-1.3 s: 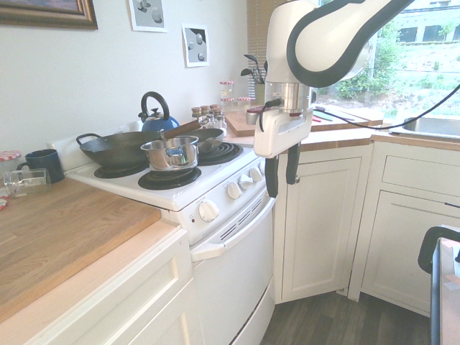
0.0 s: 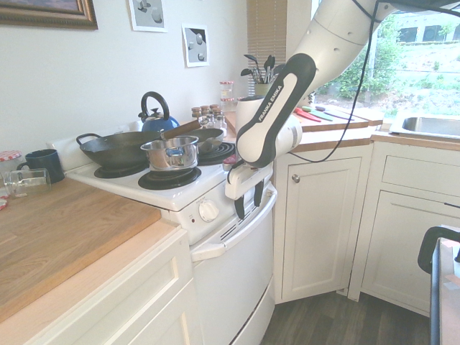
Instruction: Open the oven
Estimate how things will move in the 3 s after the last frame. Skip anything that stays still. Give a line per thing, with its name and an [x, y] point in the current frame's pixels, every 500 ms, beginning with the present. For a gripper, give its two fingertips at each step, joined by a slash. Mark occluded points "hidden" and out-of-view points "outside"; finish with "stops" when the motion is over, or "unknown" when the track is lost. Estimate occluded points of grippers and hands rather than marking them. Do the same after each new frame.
robot gripper with black fingers: [241, 218]/[257, 206] [247, 222]/[260, 209] [274, 229]/[284, 216] [273, 229]/[282, 215] [258, 228]/[268, 213] [252, 229]/[262, 216] [245, 231]/[257, 218]

